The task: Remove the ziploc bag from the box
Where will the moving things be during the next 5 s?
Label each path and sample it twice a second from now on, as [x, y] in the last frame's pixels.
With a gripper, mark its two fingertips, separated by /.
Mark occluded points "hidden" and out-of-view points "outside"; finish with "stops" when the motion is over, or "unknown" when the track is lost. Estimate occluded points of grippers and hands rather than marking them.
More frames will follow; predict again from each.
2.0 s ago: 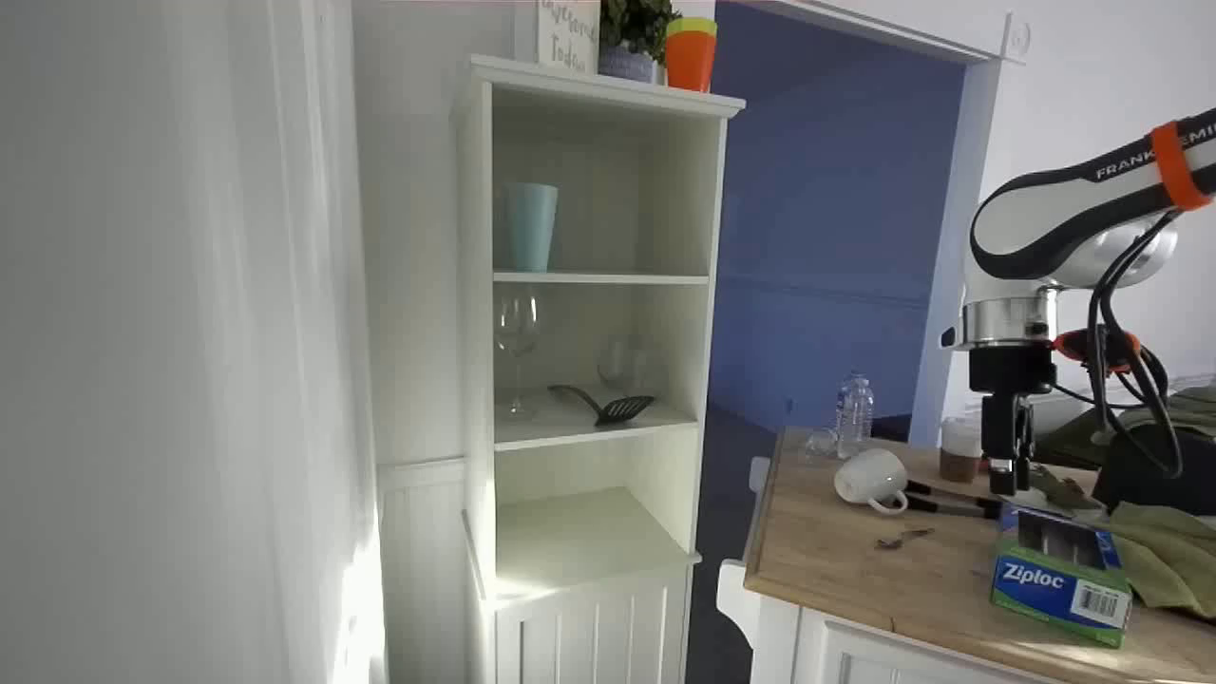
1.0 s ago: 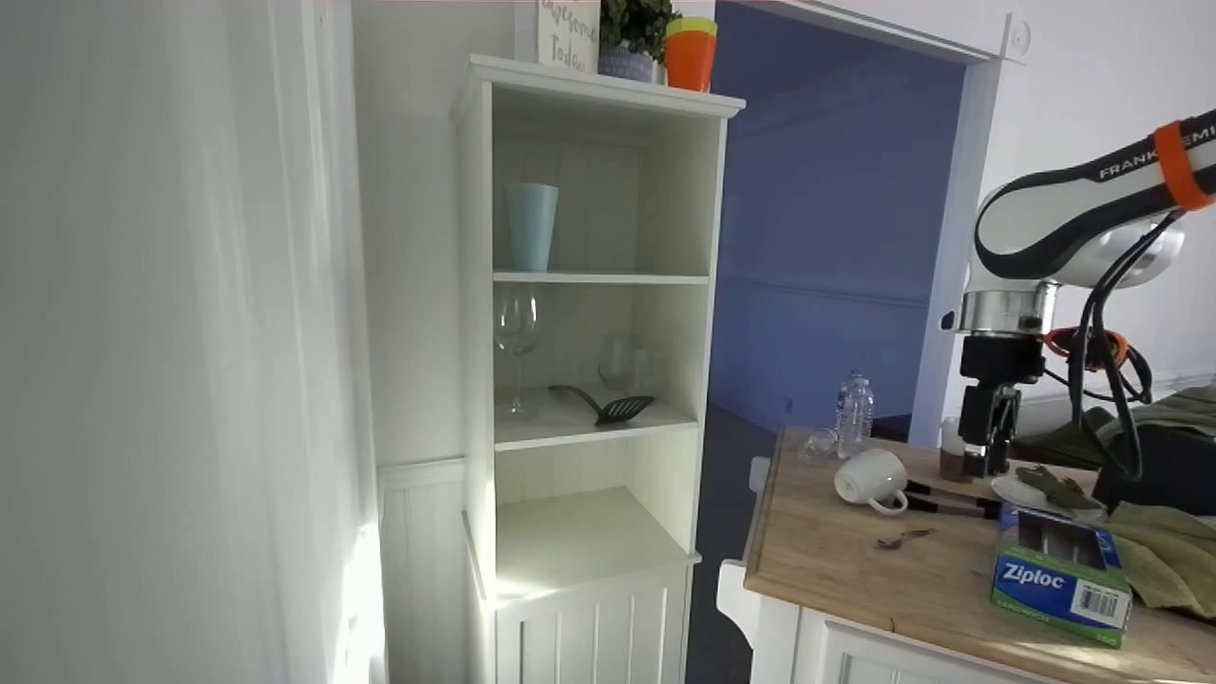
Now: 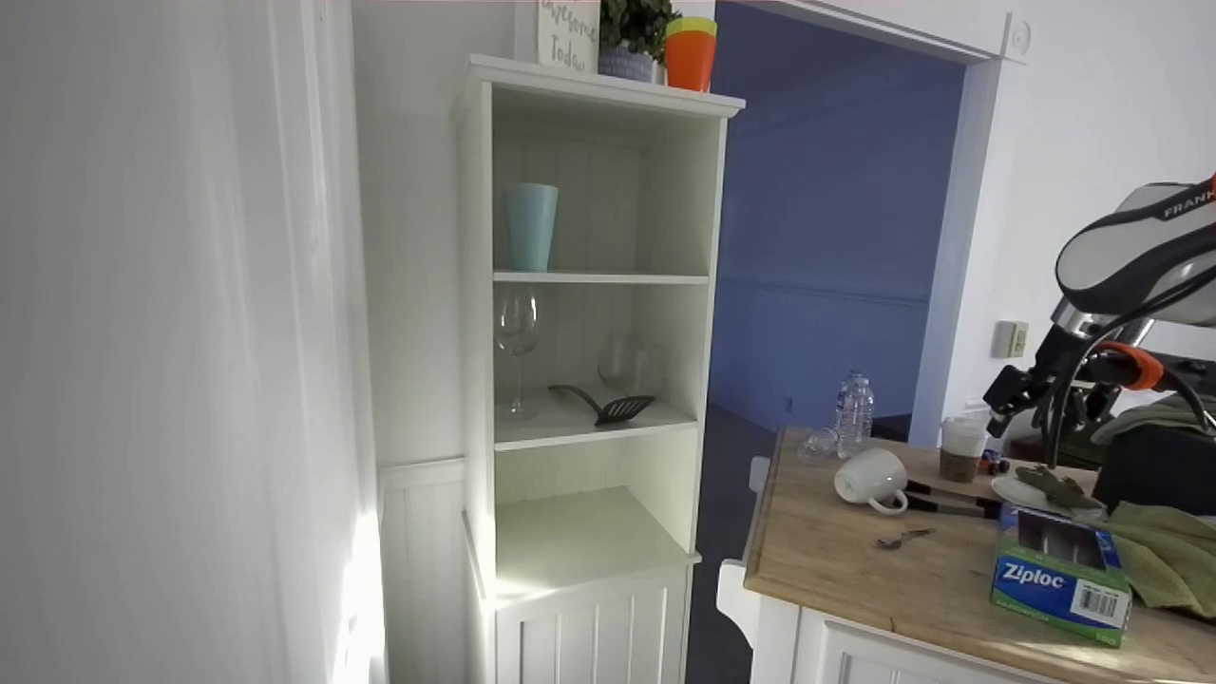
gripper: [1053, 440]/[995, 434] [1079, 474]/[1010, 462] [1078, 480]/[1008, 468] [1104, 503]/[1029, 493] [1098, 520]/[1026, 511] [1075, 524]/[1029, 519] [1070, 533]/[1030, 529] [1070, 541]/[1033, 538] [1062, 545]/[1037, 543] [1057, 545]/[1036, 543] [1047, 541]/[1040, 541]

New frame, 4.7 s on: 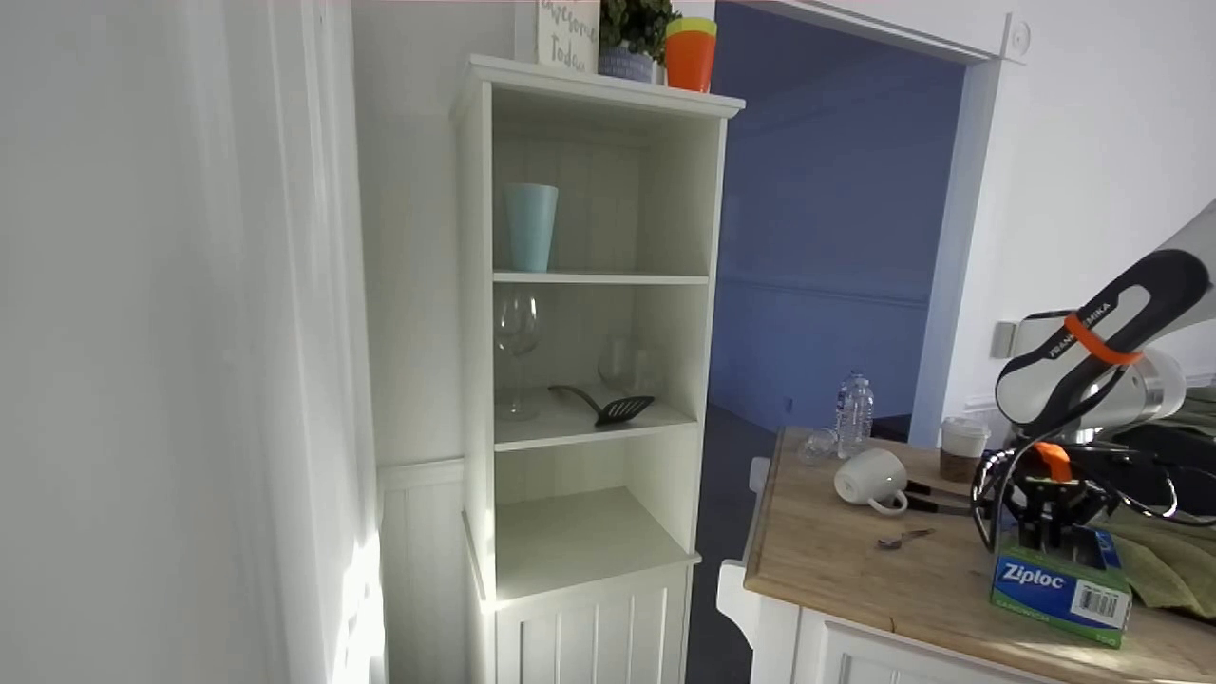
clear ziploc bag with green seal: [1056, 543] [1056, 543] [1056, 543] [1055, 542] [1054, 540] [1049, 528] [1031, 508] [1006, 497] [985, 499] [962, 501] [915, 493]
gripper: [1053, 543]/[1036, 541] [1046, 541]/[1040, 540] [1048, 537]/[1046, 537] [1051, 532]/[1050, 532] [1050, 526]/[1050, 526] [1043, 501]/[1043, 501] [1023, 474]/[1022, 473] [982, 452]/[982, 452] [950, 463]/[950, 463] [949, 471]/[948, 471] [893, 452]/[893, 452]

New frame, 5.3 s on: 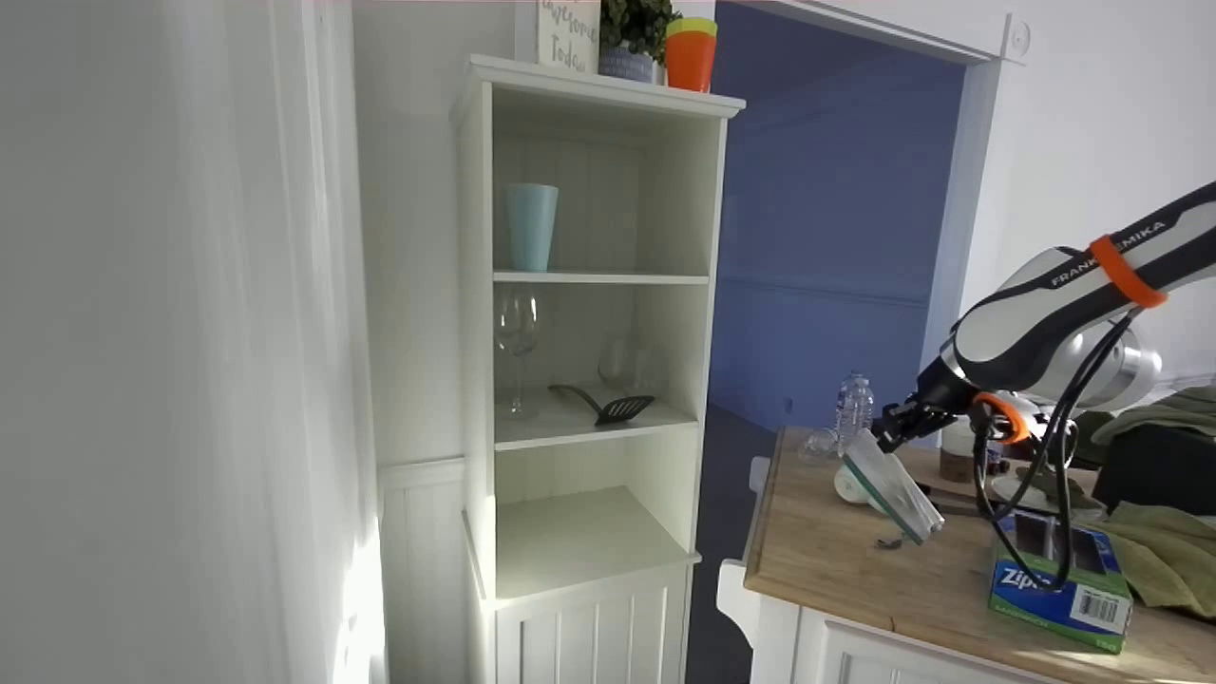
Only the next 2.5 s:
clear ziploc bag with green seal: [891, 486] [893, 494] [896, 512] [898, 531] [901, 547] [901, 547]
gripper: [883, 448]/[882, 448] [888, 457]/[887, 457] [891, 485]/[884, 485] [900, 496]/[869, 496] [941, 485]/[891, 486] [965, 463]/[900, 458]

